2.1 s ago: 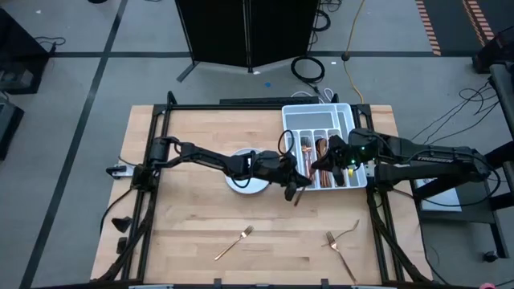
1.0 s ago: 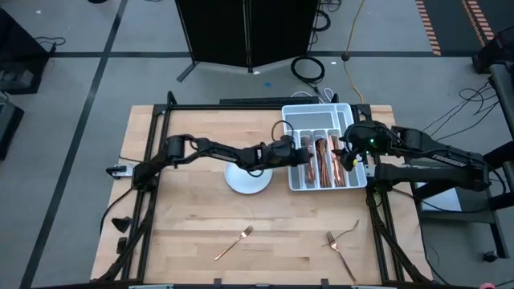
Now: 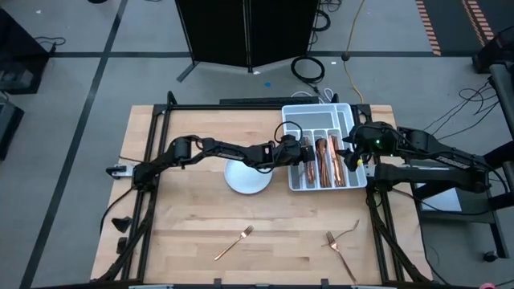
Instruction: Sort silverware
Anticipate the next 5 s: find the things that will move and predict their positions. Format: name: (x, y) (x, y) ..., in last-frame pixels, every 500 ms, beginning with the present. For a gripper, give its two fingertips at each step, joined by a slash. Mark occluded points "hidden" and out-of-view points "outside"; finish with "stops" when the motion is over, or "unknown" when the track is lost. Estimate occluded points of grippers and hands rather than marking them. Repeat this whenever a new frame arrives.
robot's left gripper: (309, 154)/(313, 153) (312, 150)/(316, 153) (309, 160)/(313, 167) (314, 168)/(316, 175) (309, 170)/(311, 176) (310, 171)/(311, 172) (308, 152)/(308, 152) (314, 163)/(315, 165) (311, 168)/(315, 178) (309, 172)/(313, 181) (314, 172)/(314, 172)

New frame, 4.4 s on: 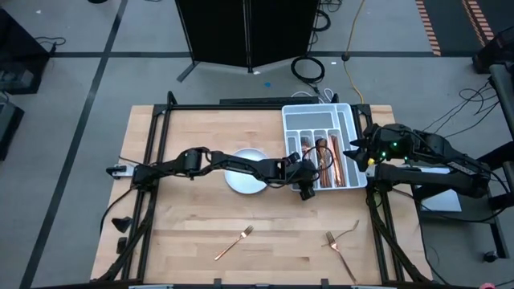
copper fork: (309, 161) (310, 157) (310, 154) (311, 150) (309, 154) (308, 159) stops
robot's left gripper: (309, 172)/(313, 181) (313, 173)/(313, 174) (317, 159)/(317, 159) (314, 154)/(314, 154) (312, 161)/(314, 160) (312, 164)/(318, 162) (313, 159)/(319, 163) (259, 162)/(264, 171) (237, 216)/(240, 224) (233, 235)/(236, 243) (234, 236)/(236, 244)
robot's right gripper: (343, 152)/(349, 144) (342, 152)/(349, 144) (342, 151)/(348, 142) (344, 156)/(349, 146) (344, 156)/(349, 146) (344, 164)/(348, 156) (350, 172)/(355, 164) (334, 179)/(337, 172) (315, 202)/(318, 192) (313, 205)/(318, 196) (314, 207)/(319, 198)

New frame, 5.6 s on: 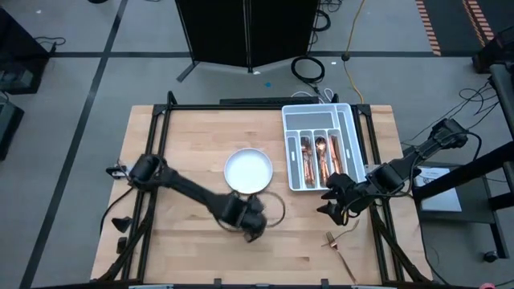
copper fork: hidden (296, 177) (308, 161) stops
robot's left gripper: (247, 218)/(247, 218) (297, 174)/(297, 174) (312, 151)/(312, 151) (307, 154)/(309, 153) (313, 147)/(317, 148) (324, 198)/(326, 203) (331, 230)/(332, 237) (326, 221)/(329, 226) (326, 226)/(330, 232) (327, 231)/(331, 238) (326, 233)/(329, 239)
robot's right gripper: (317, 209)/(321, 198) (331, 191)/(336, 180) (339, 184)/(344, 173) (342, 187)/(346, 176) (343, 189)/(347, 178) (349, 193)/(352, 181) stops

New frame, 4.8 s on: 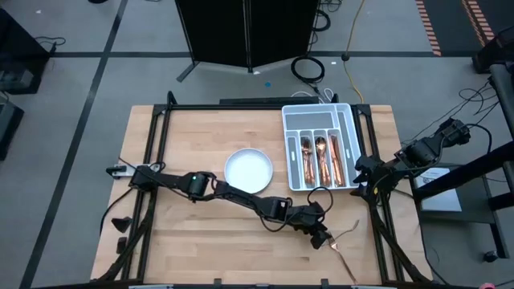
copper fork: (342, 234) (342, 234) (342, 234) (342, 234) (342, 234) (342, 234) (342, 234) (342, 234) hidden (329, 187) (311, 170)
robot's left gripper: (326, 231)/(330, 238) (326, 235)/(329, 239) (323, 235)/(325, 238) (322, 235)/(322, 235) (325, 214)/(325, 214) (324, 219)/(324, 219) (308, 212)/(308, 212) (312, 213)/(312, 213) (318, 213)/(318, 213) (301, 199)/(301, 199) (271, 162)/(271, 162)
robot's right gripper: (350, 193)/(354, 183) (349, 193)/(353, 183) (349, 194)/(353, 183) (347, 192)/(351, 181) (350, 201)/(351, 189) (351, 233)/(346, 219) (348, 236)/(344, 223) (348, 230)/(347, 230) (328, 194)/(328, 194) (315, 178)/(315, 178) (308, 158)/(308, 158)

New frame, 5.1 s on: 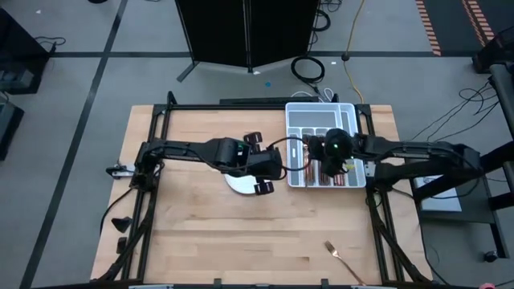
copper fork: (343, 262) (343, 262) (343, 262) (343, 262) (343, 262) (343, 262) (343, 262) (339, 256) (318, 228) (309, 178) (308, 157)
robot's left gripper: (270, 161)/(270, 161) (253, 153)/(253, 153) (237, 160)/(237, 160) (248, 175)/(248, 175) (259, 194)/(259, 194) (259, 190)/(259, 190) (258, 187)/(258, 187) (258, 188)/(258, 188) (254, 180)/(254, 180) stops
robot's right gripper: (308, 157)/(308, 157) (307, 149)/(307, 149) (309, 146)/(306, 144) (303, 143)/(302, 136) (299, 219)/(300, 212) (330, 258)/(335, 253) (339, 261)/(344, 257) (344, 263)/(345, 262) (313, 228)/(313, 228) (308, 172)/(308, 172) (309, 153)/(309, 153)

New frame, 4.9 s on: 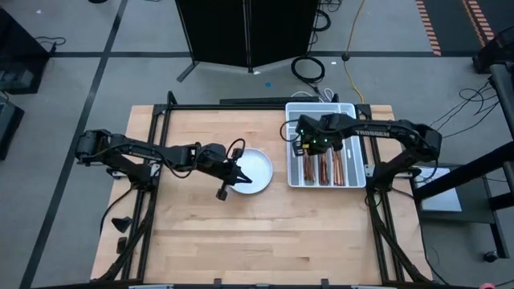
robot's left gripper: (251, 182)/(251, 182) (250, 183)/(250, 183) (253, 176)/(253, 176) (231, 162)/(231, 162) (209, 162)/(209, 162) (209, 154)/(209, 154) (207, 155)/(207, 155) (211, 158)/(211, 158) stops
robot's right gripper: (310, 154)/(310, 154) (309, 153)/(311, 152) (304, 145)/(309, 143) (298, 161)/(299, 158) (311, 162)/(311, 160) (321, 162)/(321, 162) (320, 180)/(320, 179) stops

